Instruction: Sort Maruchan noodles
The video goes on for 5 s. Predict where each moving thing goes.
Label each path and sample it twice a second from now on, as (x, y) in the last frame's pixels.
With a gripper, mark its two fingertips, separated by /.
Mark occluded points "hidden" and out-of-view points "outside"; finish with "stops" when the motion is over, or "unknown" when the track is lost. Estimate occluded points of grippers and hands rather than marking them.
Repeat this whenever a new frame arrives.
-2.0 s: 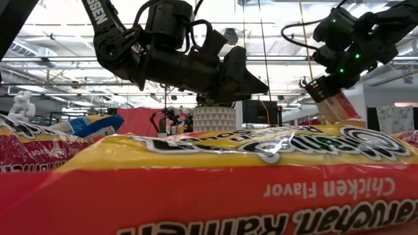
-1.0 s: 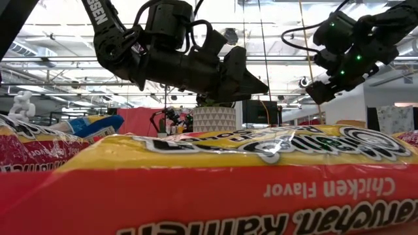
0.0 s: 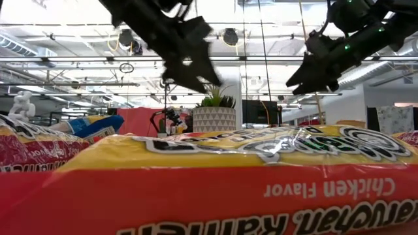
robot's left gripper: (209, 91)/(221, 84) (160, 98)/(165, 94) (131, 120)/(132, 119) (133, 107)/(130, 104) (129, 79)/(114, 65) (120, 104)/(116, 102) (112, 125)/(107, 116) (116, 130)/(114, 117) (120, 140)/(116, 128) (118, 136)/(114, 130) (121, 126)/(117, 122)
robot's right gripper: (288, 82)/(295, 90) (286, 66)/(290, 81) (295, 44)/(296, 68) (309, 44)/(309, 72) (308, 47)/(307, 75) (308, 38)/(304, 67) (310, 37)/(305, 67) (310, 37)/(305, 67) (310, 37)/(305, 67) (310, 37)/(305, 67) (306, 21)/(301, 55)

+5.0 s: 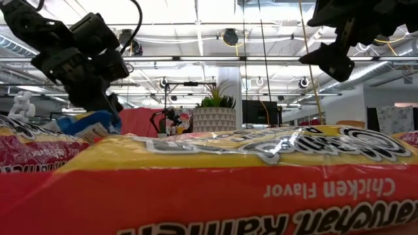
blue soy sauce ramen packet: (88, 127) (84, 125) (107, 107) (129, 91) (143, 78) (151, 71) (182, 69) (193, 60) (204, 57) (222, 38) (282, 21)
robot's left gripper: (121, 126)/(117, 122) (120, 115)/(120, 115) (129, 62)/(129, 62) (139, 47)/(139, 47) (146, 31)/(146, 31) (150, 22)/(150, 22) (187, 16)/(187, 16) (191, 8)/(191, 8) (191, 10)/(191, 10) outside (191, 9)/outside
robot's right gripper: (306, 21)/(301, 55) (306, 19)/(300, 53) outside/(276, 27) outside/(210, 22) (169, 18)/(189, 29) (164, 18)/(188, 33) (166, 29)/(189, 42) (182, 63)/(200, 67) (194, 58)/(203, 59) (213, 40)/(218, 45) (273, 14)/(272, 28)

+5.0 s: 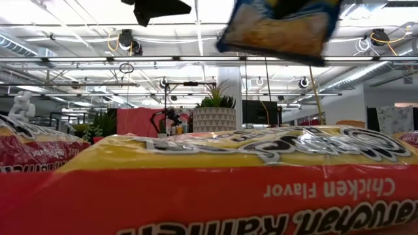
blue soy sauce ramen packet: (282, 21) (382, 21) hidden hidden hidden hidden hidden hidden hidden hidden hidden
robot's left gripper: (191, 9)/outside (189, 15)/(189, 1) (188, 16)/(188, 3) (191, 15)/(192, 0) (190, 17)/(191, 3) (190, 16)/(191, 3) (190, 17)/(191, 3) (190, 17)/(191, 3) (189, 20)/(190, 5) stops
robot's right gripper: (273, 14)/(272, 28) (385, 8)/(371, 28) outside outside outside outside outside outside outside outside outside

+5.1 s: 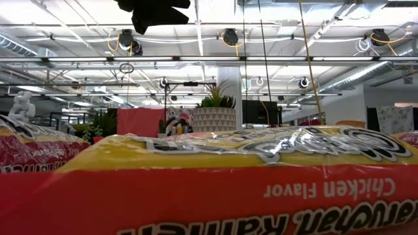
robot's left gripper: (188, 21)/(189, 6) (189, 22)/(191, 8) (189, 22)/(191, 8) (189, 23)/(191, 9) (187, 25)/(187, 11) (179, 40)/(179, 28) (175, 47)/(173, 37) (176, 48)/(175, 38) stops
robot's right gripper: outside outside outside outside (365, 25)/(354, 41) (267, 59)/(264, 67) (247, 89)/(243, 91) (234, 105)/(232, 105) (229, 149)/(227, 148) (219, 146)/(220, 148) (218, 146)/(219, 146)

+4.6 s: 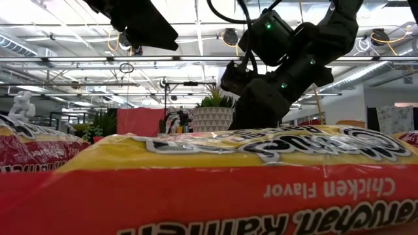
red and yellow chicken ramen packet: hidden hidden hidden (182, 109) (202, 103) (221, 97) (227, 96) (229, 98) (231, 100) (237, 90) (241, 87)
robot's left gripper: (178, 48)/(177, 39) (178, 48)/(178, 38) (178, 47)/(178, 37) (179, 47)/(179, 37) (188, 41)/(189, 29) (204, 67)/(209, 53) (211, 94)/(208, 79) (215, 108)/(210, 97) (214, 106)/(211, 100) (219, 99)/(217, 93) (226, 93)/(225, 87)
robot's right gripper: (220, 147)/(220, 148) (216, 143)/(217, 144) (214, 141)/(214, 141) (209, 91)/(209, 91) (219, 49)/(219, 49) (225, 47)/(225, 47) (229, 42)/(229, 42) (232, 47)/(232, 47) (232, 49)/(232, 49) (246, 30)/(245, 40) (259, 35)/(259, 56)

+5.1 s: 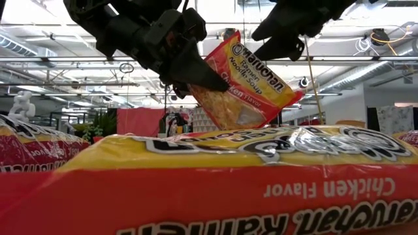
red and yellow chicken ramen packet: (242, 87) (240, 91) (239, 92) (239, 92) (247, 90) (272, 83) (288, 89) (306, 103) (316, 112) (320, 117) (323, 122)
robot's left gripper: (226, 94)/(226, 88) (225, 96)/(225, 90) (225, 97)/(226, 91) (224, 98)/(226, 90) (213, 95)/(215, 81) (184, 64)/(183, 49) (184, 63)/(181, 47) (183, 62)/(180, 44) (176, 56)/(170, 34) stops
robot's right gripper: (253, 36)/(253, 57) (237, 60)/(240, 74) (238, 71)/(239, 77) (238, 71)/(239, 76) (247, 69)/(247, 73) (271, 65)/(272, 68) (286, 76)/(288, 78) (303, 90)/(306, 91) (310, 101)/(312, 101) (313, 101)/(317, 99) (315, 98)/(321, 94)

